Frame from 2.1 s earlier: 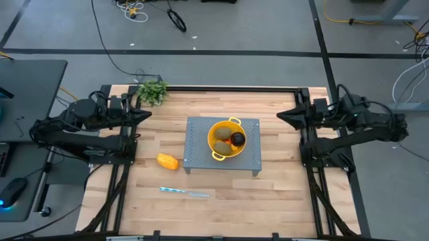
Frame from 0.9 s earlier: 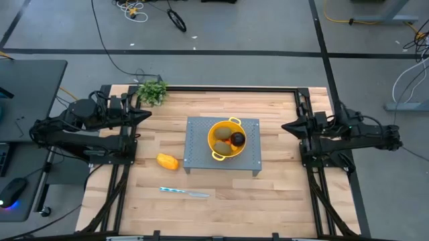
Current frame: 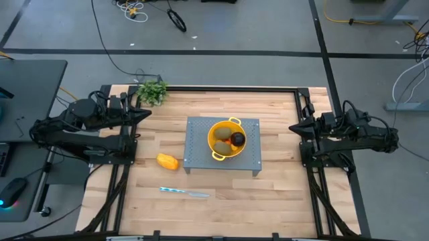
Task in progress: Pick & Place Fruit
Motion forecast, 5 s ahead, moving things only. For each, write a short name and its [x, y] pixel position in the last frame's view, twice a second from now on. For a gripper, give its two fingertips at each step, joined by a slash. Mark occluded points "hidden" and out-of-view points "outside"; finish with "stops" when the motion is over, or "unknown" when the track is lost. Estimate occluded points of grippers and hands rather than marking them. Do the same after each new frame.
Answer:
robot's left gripper: [152, 112]/[152, 113] [157, 117]/[157, 118] [168, 127]/[168, 127] [167, 125]/[167, 125] [176, 139]/[176, 139] [177, 158]/[177, 158] [174, 164]/[174, 165] [171, 160]/[168, 167] [171, 156]/[167, 170] [171, 163]/[165, 176] [170, 158]/[164, 174]

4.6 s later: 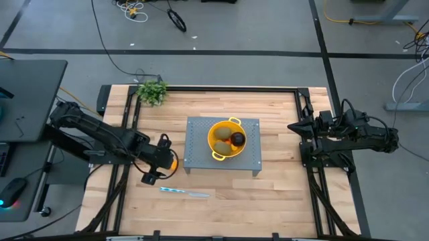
robot's left gripper: [172, 162]/[166, 175] [170, 157]/[163, 174] [170, 155]/[164, 172] [168, 157]/[162, 173] [172, 151]/[167, 167] [171, 152]/[166, 168] [171, 154]/[165, 169] stops

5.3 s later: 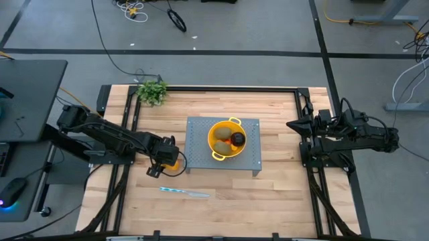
yellow-orange mango: [168, 162] [169, 162] [169, 161] [166, 160] [164, 158] [163, 157] [164, 155] [170, 149] [178, 141] [186, 133] [196, 130]
robot's left gripper: [170, 157]/[165, 167] [170, 156]/[165, 167] [169, 156]/[165, 166] [165, 154]/[161, 165] [165, 153]/[162, 165] [163, 152]/[161, 164] [162, 152]/[161, 163] [168, 142]/[167, 154] [171, 138]/[170, 150] [185, 126]/[186, 140] [192, 119]/[193, 133]

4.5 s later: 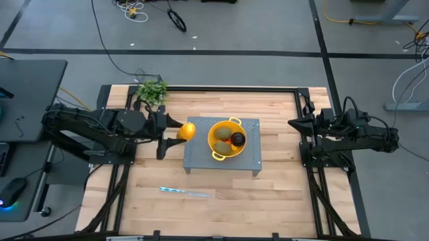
yellow-orange mango: [186, 133] [196, 130] [206, 126] [214, 128] [222, 131] [223, 132] stops
robot's left gripper: [185, 126]/[186, 140] [192, 119]/[193, 133] [202, 119]/[203, 132] [216, 122]/[216, 134] [220, 126]/[220, 138] [222, 128]/[222, 140] [222, 127]/[222, 140] [221, 125]/[221, 141] [217, 125]/[217, 142] [217, 128]/[217, 139] [217, 130]/[216, 137]

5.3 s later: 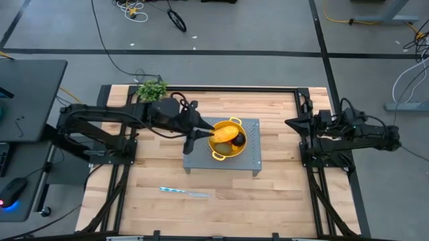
robot's left gripper: [214, 129]/[214, 134] [210, 128]/[209, 130] [202, 144]/[202, 144] [194, 162]/[194, 162] [189, 173]/[189, 173] [176, 184]/[176, 184] [167, 181]/[167, 181] [163, 185]/[163, 185] [159, 184]/[159, 184] [162, 189]/[162, 189] [164, 194]/[164, 194]
robot's right gripper: [285, 122]/[285, 121] [277, 124]/[277, 123] [277, 124]/[277, 123] [277, 124]/[277, 123] [277, 124]/[277, 123] [276, 124]/[276, 123] [271, 126]/[271, 125] stops

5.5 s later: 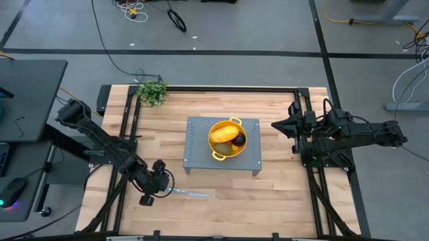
robot's left gripper: [164, 191]/[164, 191] [164, 188]/[161, 197] [161, 186]/[157, 200] [163, 183]/[161, 197] [165, 183]/[163, 195] [167, 184]/[165, 196] [165, 185]/[163, 198] stops

